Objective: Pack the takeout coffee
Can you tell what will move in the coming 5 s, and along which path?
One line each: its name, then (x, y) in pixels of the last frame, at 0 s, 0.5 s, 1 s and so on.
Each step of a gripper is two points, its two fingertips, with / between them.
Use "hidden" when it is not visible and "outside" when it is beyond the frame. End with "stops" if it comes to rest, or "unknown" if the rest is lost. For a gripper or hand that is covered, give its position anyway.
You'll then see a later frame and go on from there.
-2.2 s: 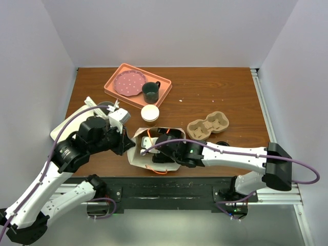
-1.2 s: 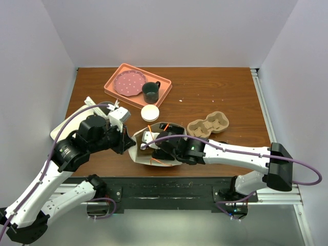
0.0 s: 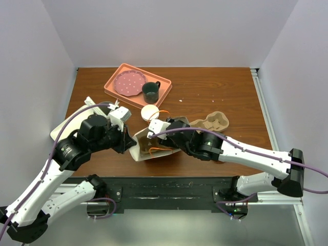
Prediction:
paper bag with orange handles: (158, 140) (159, 141) (159, 141) (159, 141) (159, 141) (159, 138) (159, 139) (160, 144) (159, 145) (159, 146) (160, 148)
robot's left gripper: (136, 142)/(136, 142) (137, 141)/(137, 141) (137, 142)/(137, 142) (137, 142)/(137, 142) (137, 142)/(137, 142) (138, 141)/(138, 141) (136, 139)/(140, 142) (133, 134)/(141, 139) (133, 135)/(142, 140) (134, 138)/(142, 143) (135, 139)/(143, 145)
robot's right gripper: (170, 135)/(175, 124) (170, 144)/(175, 128) (168, 145)/(174, 128) (168, 147)/(173, 129) (170, 143)/(173, 131) (164, 133)/(168, 122) (166, 140)/(169, 128) (171, 146)/(173, 135) (174, 151)/(175, 141) (176, 154)/(177, 144) (175, 154)/(175, 144)

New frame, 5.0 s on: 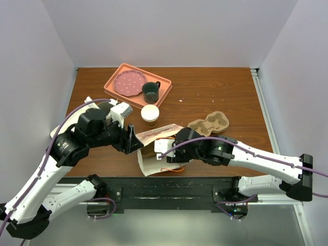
paper bag with orange handles: (160, 149) (160, 147) (160, 145) (160, 143) (161, 142) (161, 140) (160, 137) (158, 134) (155, 129) (152, 144) (148, 147)
brown cardboard cup carrier: (158, 145) (158, 145) (158, 145) (159, 145) (160, 145) (160, 144) (159, 142) (158, 140) (156, 137) (154, 141) (148, 143)
brown coffee cup with black lid: hidden hidden hidden hidden hidden hidden hidden hidden (169, 110) (183, 114) (188, 136)
robot's left gripper: (135, 139)/(143, 145) (127, 137)/(137, 142) (128, 142)/(138, 146) (137, 143)/(137, 143) (139, 142)/(139, 142) (139, 142)/(139, 142) (139, 141)/(139, 141) (139, 139)/(139, 139) (136, 139)/(136, 139) (127, 138)/(127, 138) (122, 139)/(122, 139)
robot's right gripper: (175, 154)/(175, 144) (168, 152)/(169, 141) (163, 149)/(165, 137) (167, 147)/(171, 132) (169, 148)/(174, 129) (170, 144)/(172, 130) (168, 138)/(171, 123) (166, 133)/(169, 117) (172, 119)/(179, 102) (183, 114)/(196, 102) (180, 137)/(194, 130)

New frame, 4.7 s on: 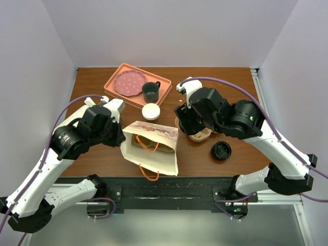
paper bag with orange handles: (151, 147) (147, 147) (150, 148) (150, 146) (147, 142) (149, 139) (151, 137) (146, 137) (147, 132) (156, 125) (158, 122)
brown cardboard cup carrier: (153, 142) (146, 143) (146, 145) (148, 152) (146, 150) hidden hidden (148, 145) (150, 138) (157, 130) (158, 127)
brown coffee cup with black lid: (185, 122) (189, 143) (195, 157) stops
robot's left gripper: (125, 138)/(125, 138) (121, 140)/(121, 140) (124, 144)/(124, 144) (125, 150)/(125, 150) (122, 152)/(127, 152) (127, 145)/(134, 146) (134, 140)/(141, 142) (129, 113)/(139, 117) (118, 91)/(132, 93) (119, 97)/(132, 100) (134, 96)/(146, 99)
robot's right gripper: (183, 123)/(197, 113) (182, 143)/(196, 137) (188, 157)/(201, 150) (188, 156)/(201, 151) (185, 151)/(202, 145) (174, 123)/(192, 122) (162, 118)/(177, 121) (166, 120)/(170, 120) (155, 107)/(155, 107) (154, 94)/(154, 94) (148, 93)/(148, 92)

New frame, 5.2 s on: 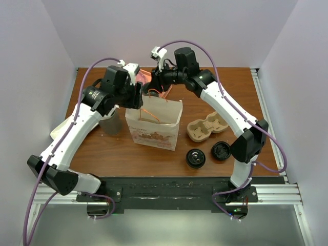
paper bag with orange handles: (154, 122) (152, 122) (152, 122) (156, 120) (156, 133) (155, 124) (154, 129) (143, 143) (143, 142) (149, 139) (153, 136)
brown cardboard cup carrier: (154, 129) (153, 128) (153, 128) (156, 127) (153, 137) (153, 127) (159, 132) (148, 140) (147, 142) (152, 144) (153, 142)
robot's left gripper: (131, 101)/(142, 103) (124, 93)/(137, 95) (120, 103)/(133, 104) (132, 106)/(133, 106) (126, 130)/(136, 131) (133, 115)/(133, 115) (131, 127)/(131, 127) (122, 119)/(122, 119) (124, 125)/(124, 125) (123, 122)/(130, 123) (122, 109)/(133, 109)
robot's right gripper: (147, 88)/(150, 84) (170, 82)/(180, 83) (175, 101)/(183, 102) (179, 102)/(179, 102) (176, 117)/(176, 117) (177, 112)/(178, 112) (168, 106)/(186, 104) (183, 107)/(202, 112) (188, 126)/(205, 128) (189, 127)/(205, 129) (193, 131)/(209, 134)

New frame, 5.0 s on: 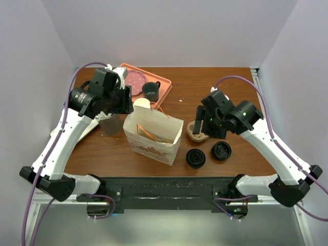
paper bag with orange handles: (153, 135) (152, 134) (153, 134) (152, 134) (152, 134) (152, 135) (153, 136) (157, 135) (159, 136) stops
brown cardboard cup carrier: (153, 142) (153, 141) (153, 141) (152, 141) (152, 141) (153, 141) (154, 142) (156, 142) (158, 142) (160, 141) (161, 140)
brown coffee cup with black lid: (195, 157) (195, 157) (195, 157) (195, 157) (195, 157) (196, 153) (198, 139) (194, 114) (181, 121) (173, 123) (169, 121)
robot's left gripper: (122, 109)/(132, 110) (131, 114)/(131, 114) (129, 116)/(129, 116) (128, 119)/(128, 119) (128, 119)/(128, 119) (128, 119)/(128, 119) (130, 121)/(130, 121) (134, 120)/(134, 120) (138, 119)/(138, 119) (133, 117)/(140, 116) (130, 115)/(138, 115)
robot's right gripper: (194, 132)/(210, 136) (192, 143)/(208, 147) (189, 151)/(207, 154) (188, 154)/(206, 156) (188, 156)/(205, 157) (190, 156)/(205, 157) (192, 135)/(208, 135) (195, 108)/(211, 104) (182, 126)/(195, 118) (169, 122)/(182, 114) (162, 124)/(174, 113)

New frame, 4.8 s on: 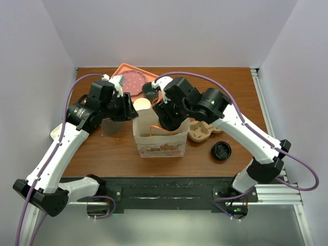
paper bag with orange handles: (161, 133) (161, 136) (163, 134) (160, 134) (158, 133) (156, 133) (155, 132) (154, 131) (154, 131) (156, 133) (157, 134)
brown cardboard cup carrier: (161, 140) (161, 140) (162, 138) (160, 137) (158, 135) (156, 133) (156, 131) (154, 129) (154, 129) (156, 131) (157, 130)
robot's left gripper: (129, 115)/(137, 115) (138, 117)/(138, 117) (140, 119)/(140, 119) (139, 117)/(139, 117) (135, 114)/(135, 114) (135, 119)/(135, 119) (135, 118)/(135, 118) (130, 113)/(130, 113) (131, 116)/(131, 116) stops
robot's right gripper: (164, 123)/(176, 112) (163, 141)/(173, 128) (164, 138)/(172, 124) (163, 139)/(169, 124) (161, 138)/(165, 122) (166, 140)/(169, 125) (168, 139)/(170, 123) (167, 138)/(169, 122) (170, 139)/(172, 124) (170, 139)/(173, 124) (169, 136)/(172, 122)

